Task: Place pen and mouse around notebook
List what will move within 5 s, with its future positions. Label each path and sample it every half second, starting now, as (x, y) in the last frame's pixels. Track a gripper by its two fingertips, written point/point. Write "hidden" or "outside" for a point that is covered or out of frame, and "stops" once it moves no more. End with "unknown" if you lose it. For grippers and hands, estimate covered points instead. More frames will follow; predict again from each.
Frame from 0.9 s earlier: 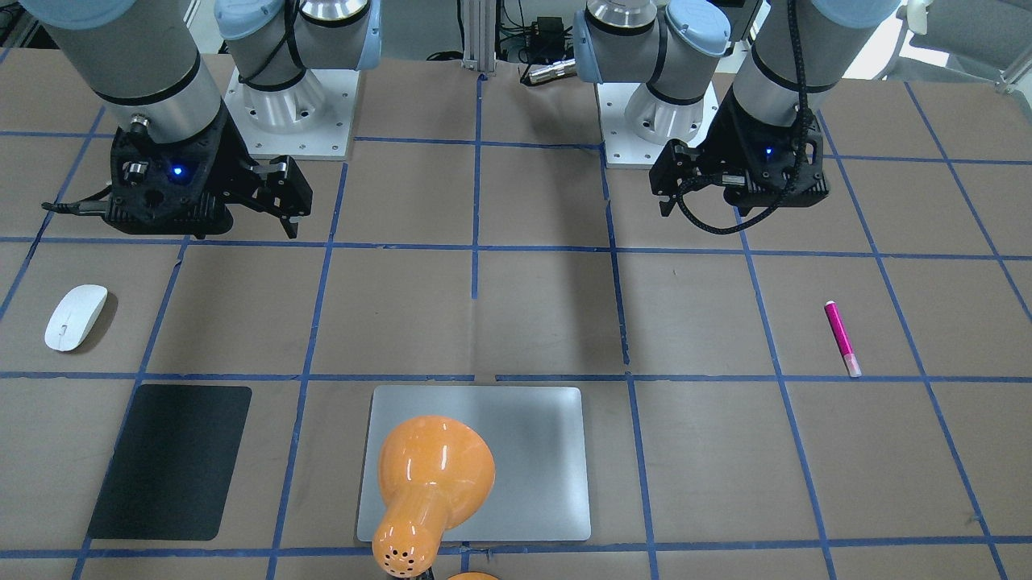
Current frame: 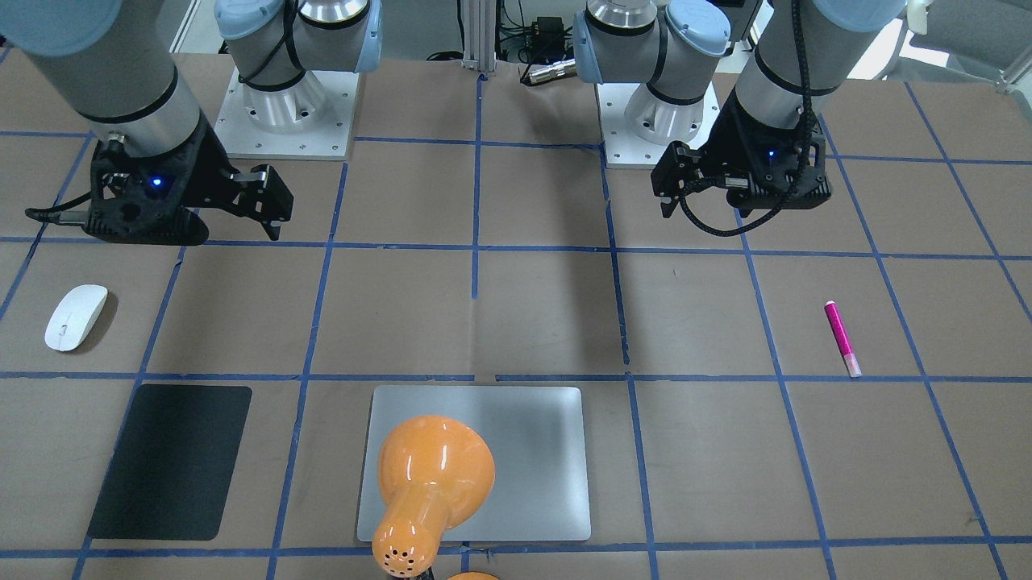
white computer mouse: (76, 317) (76, 317) (76, 317) (76, 317) (76, 317) (76, 317) (72, 317) (79, 350) (90, 391) (125, 422) (173, 446)
robot's left gripper: (736, 214)/(667, 213) (744, 215)/(675, 216) (821, 237)/(757, 243) (886, 280)/(830, 282) (879, 314)/(827, 313) (879, 335)/(829, 336) (875, 346)/(830, 348) (863, 349)/(829, 350) (850, 350)/(841, 350) (862, 345)/(852, 345) (862, 350)/(853, 353)
robot's right gripper: (271, 236)/(191, 233) (134, 287)/(68, 278) (78, 323)/(11, 317) (88, 322)/(25, 317) (97, 313)/(38, 308) (106, 312)/(47, 307) (101, 314)/(55, 310) (84, 314)/(44, 311) (91, 357)/(44, 355) (172, 443)/(126, 442) (202, 438)/(159, 438)

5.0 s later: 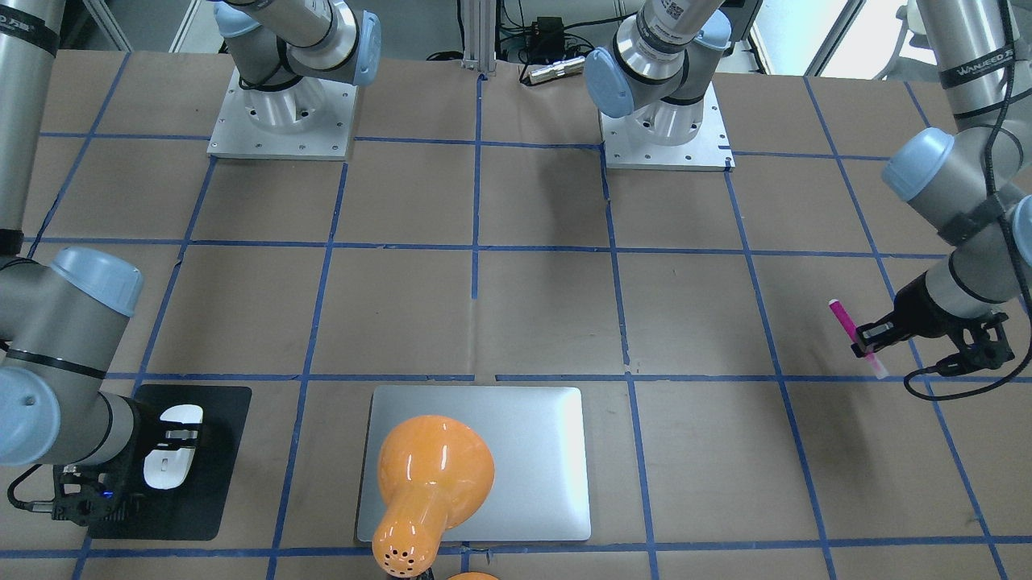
pink pen: (858, 338) (744, 342) (637, 344) (585, 337) (533, 330) (487, 323) (477, 326) stops
robot's left gripper: (863, 350)/(854, 352) (774, 357)/(766, 362) (641, 348)/(635, 356) (554, 327)/(550, 336) (514, 319)/(512, 328) (501, 323)/(499, 332) (491, 325)/(489, 334) (492, 324)/(488, 338) (519, 318)/(494, 361) (585, 326)/(537, 359) (659, 321)/(593, 329)
robot's right gripper: (201, 439)/(158, 438) (206, 437)/(140, 436) (189, 412)/(113, 412) (283, 280)/(198, 286) (296, 220)/(210, 225) (280, 242)/(196, 243) (274, 243)/(189, 243) (271, 243)/(185, 243) (272, 243)/(187, 243) (278, 242)/(194, 244) (282, 242)/(198, 245)

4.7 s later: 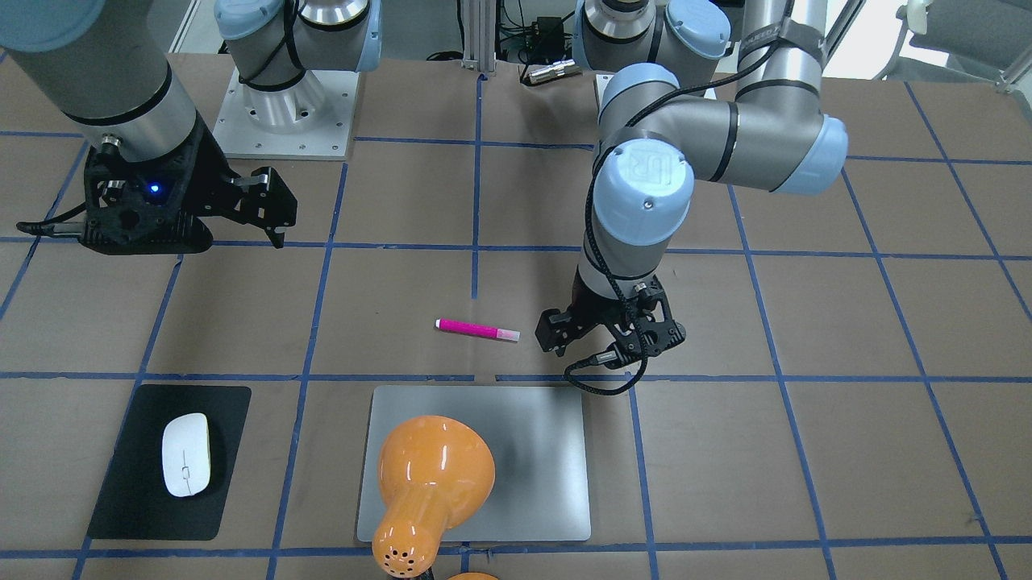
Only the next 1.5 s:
robot's left gripper: (619, 327)/(561, 350) (696, 307)/(627, 310) (750, 261)/(680, 258) (738, 223)/(668, 217)

